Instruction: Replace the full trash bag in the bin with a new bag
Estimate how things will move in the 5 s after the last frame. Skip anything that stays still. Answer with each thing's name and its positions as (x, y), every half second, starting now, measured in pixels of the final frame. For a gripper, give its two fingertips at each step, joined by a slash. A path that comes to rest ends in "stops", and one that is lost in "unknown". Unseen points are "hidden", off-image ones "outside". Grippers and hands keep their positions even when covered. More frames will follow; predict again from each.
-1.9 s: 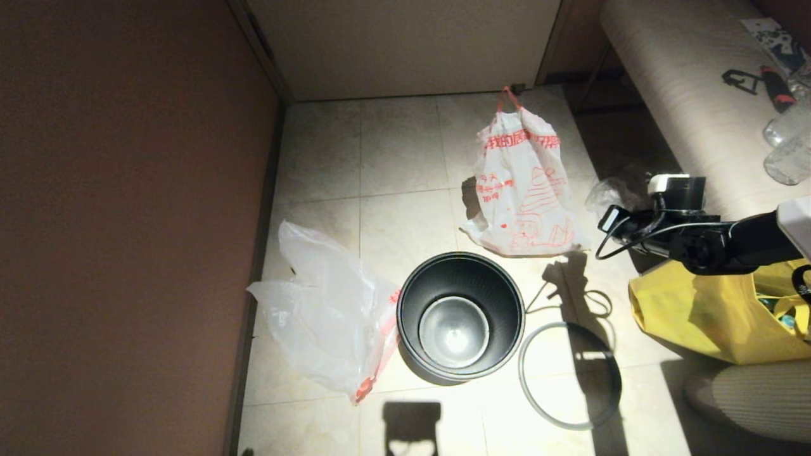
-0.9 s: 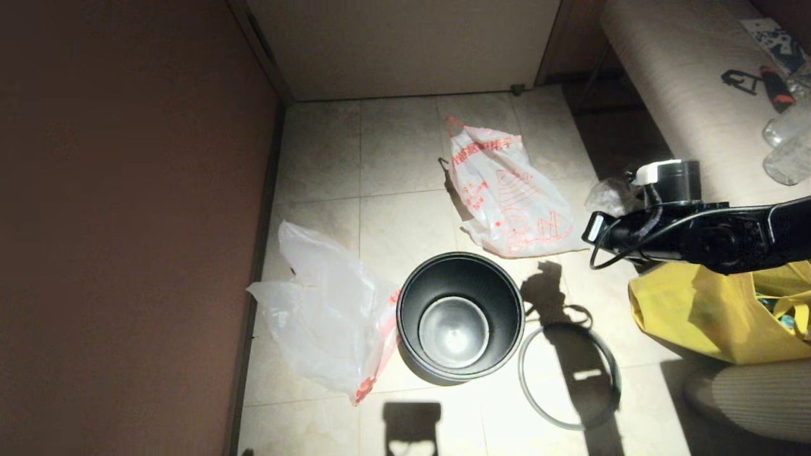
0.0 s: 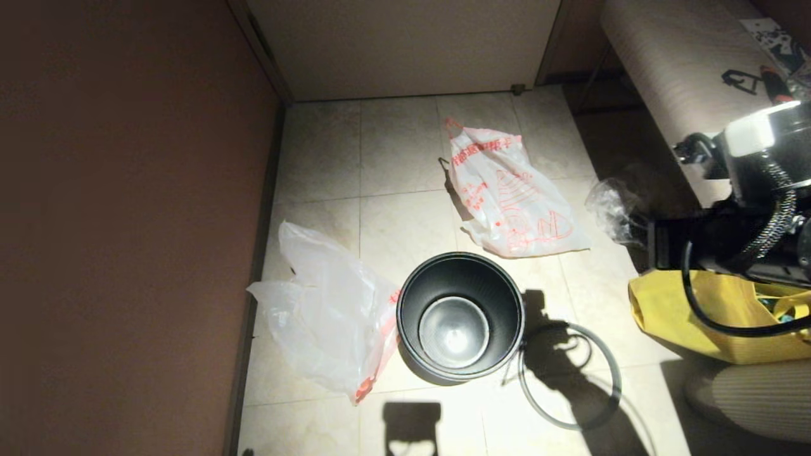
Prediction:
robot's left gripper: outside outside outside outside outside outside outside outside outside (194, 385)/(195, 386) (319, 318)/(320, 319)
robot's right gripper: (663, 237)/(665, 237) (799, 281)/(801, 281) outside outside outside outside outside stops

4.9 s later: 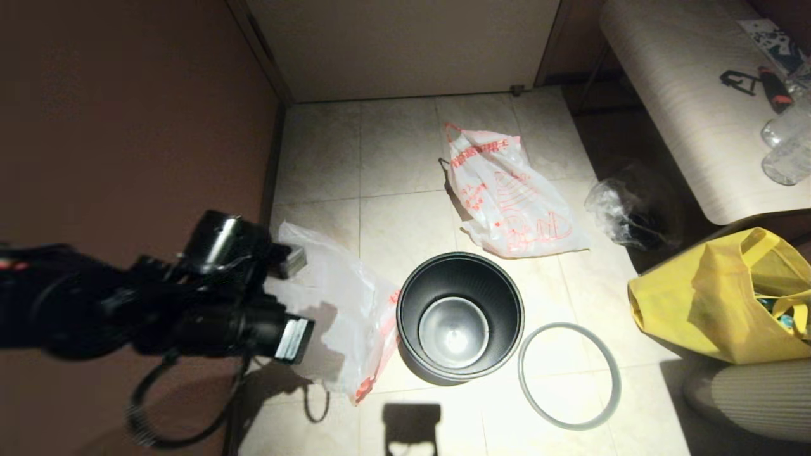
translucent white bag with red trim: (328, 313) (328, 313) (328, 313) (328, 313) (328, 313) (328, 315) (322, 329) (312, 347) (280, 352) (289, 345) (355, 326)
robot's left gripper: (305, 334)/(306, 335) (353, 257)/(354, 256) (325, 260)/(337, 257) (313, 274)/(344, 266) (310, 290)/(347, 280) (311, 304)/(338, 298) (315, 317)/(316, 317) (296, 335)/(297, 335) (255, 332)/(257, 332) (258, 337)/(260, 338) (330, 333)/(331, 333)

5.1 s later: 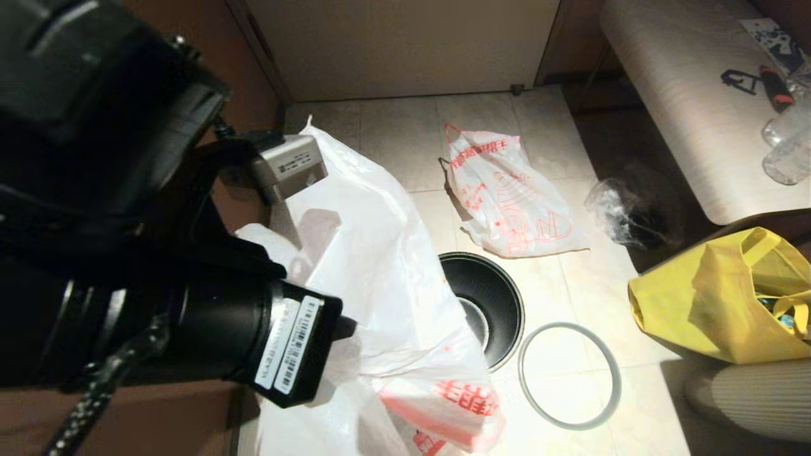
translucent white bag with red trim: (364, 323) (398, 330) (432, 337) (458, 336) (453, 335) (451, 343) stops
robot's left gripper: (347, 326)/(349, 327) (438, 330)/(439, 331) (467, 313)/(468, 313) (469, 294)/(470, 294) (453, 296)/(453, 296) (446, 314)/(447, 315) (436, 306)/(459, 318) (435, 304)/(475, 323) (438, 278)/(474, 289) (468, 259)/(469, 259) (462, 271)/(462, 272)

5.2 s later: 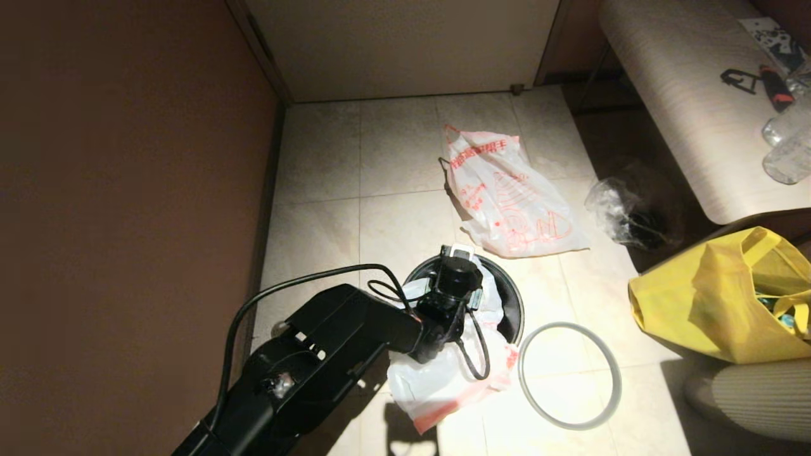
robot's left gripper: (456, 276)/(457, 276) (442, 292)/(442, 292) (448, 296)/(449, 297) (418, 312)/(419, 312) (395, 336)/(396, 336) (399, 358)/(400, 358) (398, 391)/(413, 398) (392, 398)/(430, 416) (404, 380)/(448, 399) (414, 379)/(437, 389) (423, 382)/(423, 382)

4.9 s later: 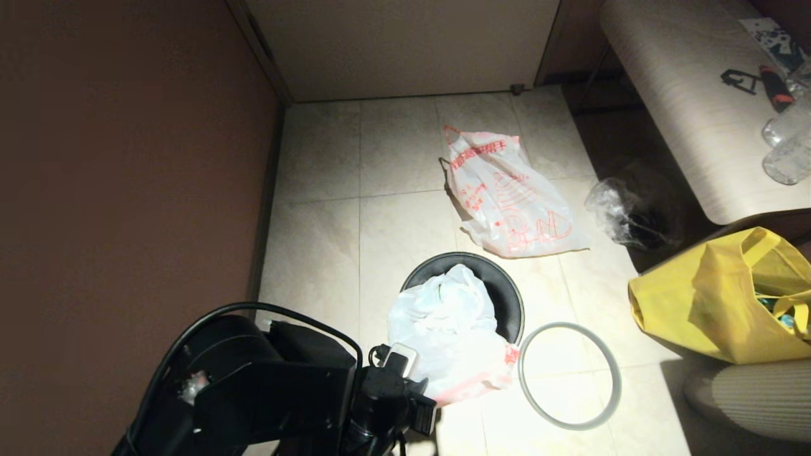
robot's left gripper: (423, 381)/(424, 381) (419, 380)/(420, 380) (407, 378)/(407, 378) (395, 377)/(417, 387) (401, 359)/(442, 376) (403, 358)/(449, 377) (399, 376)/(449, 400) (407, 375)/(457, 399) (423, 379)/(439, 387) (424, 376)/(425, 376) (423, 351)/(424, 352)

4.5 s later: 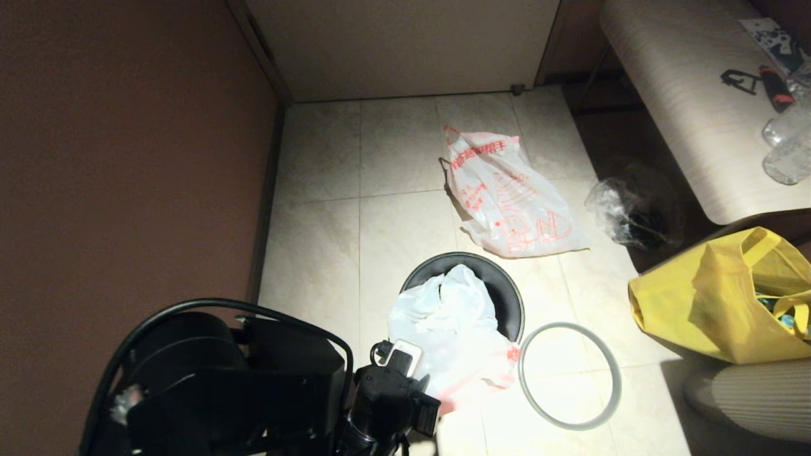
translucent white bag with red trim: (449, 346) (449, 346) (449, 346) (450, 346) (450, 346) (450, 345) (450, 344) (453, 342) (457, 339) (456, 325) (454, 312)
robot's left gripper: (425, 377)/(426, 377) (423, 353)/(424, 354) (424, 334)/(425, 334) (402, 355)/(418, 360) (409, 379)/(450, 395) (420, 373)/(469, 392) (427, 352)/(479, 368) (436, 349)/(462, 357) (438, 318)/(439, 318) (425, 263)/(426, 263) (427, 245)/(428, 245)

